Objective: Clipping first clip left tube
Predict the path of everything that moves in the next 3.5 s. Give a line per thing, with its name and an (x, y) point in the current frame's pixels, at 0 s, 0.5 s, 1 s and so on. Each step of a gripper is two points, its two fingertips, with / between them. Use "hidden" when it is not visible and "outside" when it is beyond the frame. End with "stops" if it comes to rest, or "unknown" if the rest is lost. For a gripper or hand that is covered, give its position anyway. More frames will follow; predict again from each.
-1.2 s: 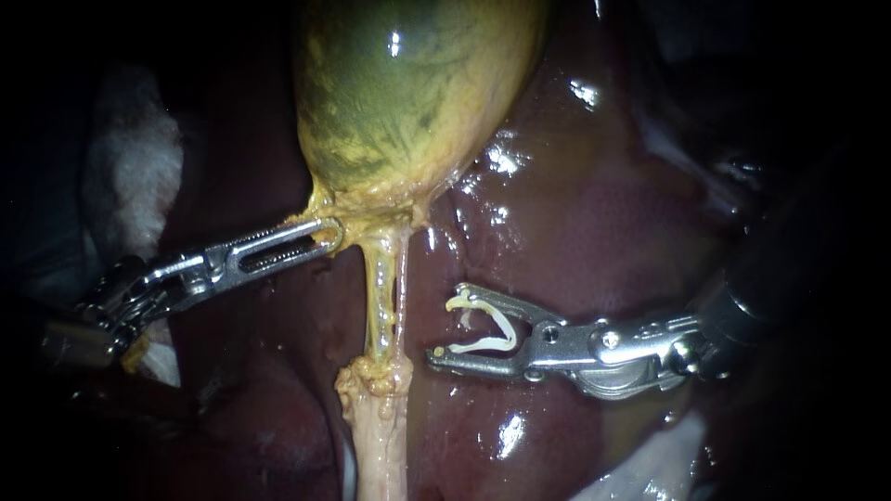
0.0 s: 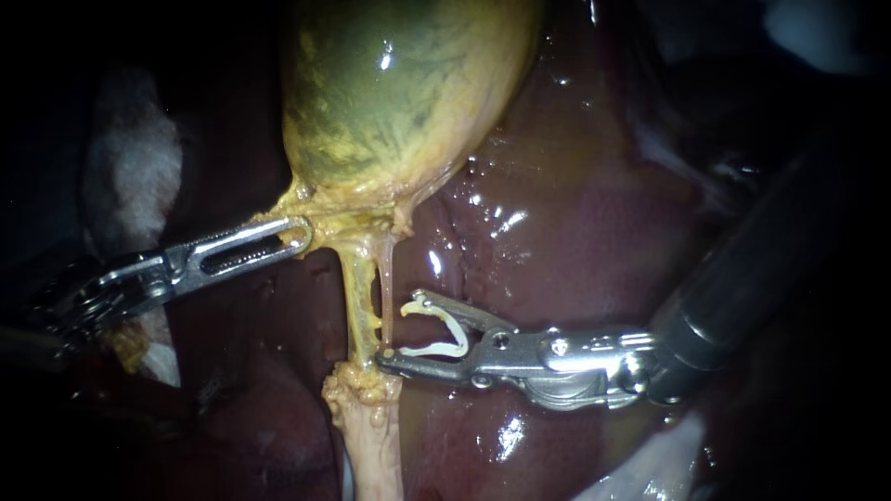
white surgical clip: (434, 333) (407, 339) (398, 349) (397, 348) (383, 345) (362, 339) (362, 344) (362, 348)
green-yellow gallbladder with tubes: (400, 118) (400, 122) (400, 124) (402, 126) (406, 130) stops
left gripper: (310, 231)/(308, 239) (310, 236)/(307, 244) (309, 238)/(306, 246) (315, 242)/(312, 250) (321, 246)/(318, 254) (325, 250)/(322, 258) stops
right gripper: (415, 294)/(379, 359) (390, 303)/(354, 363) (381, 315)/(347, 372) (382, 312)/(346, 371) (368, 312)/(331, 367) (345, 311)/(315, 358) (342, 320)/(322, 355) (340, 327)/(327, 352)

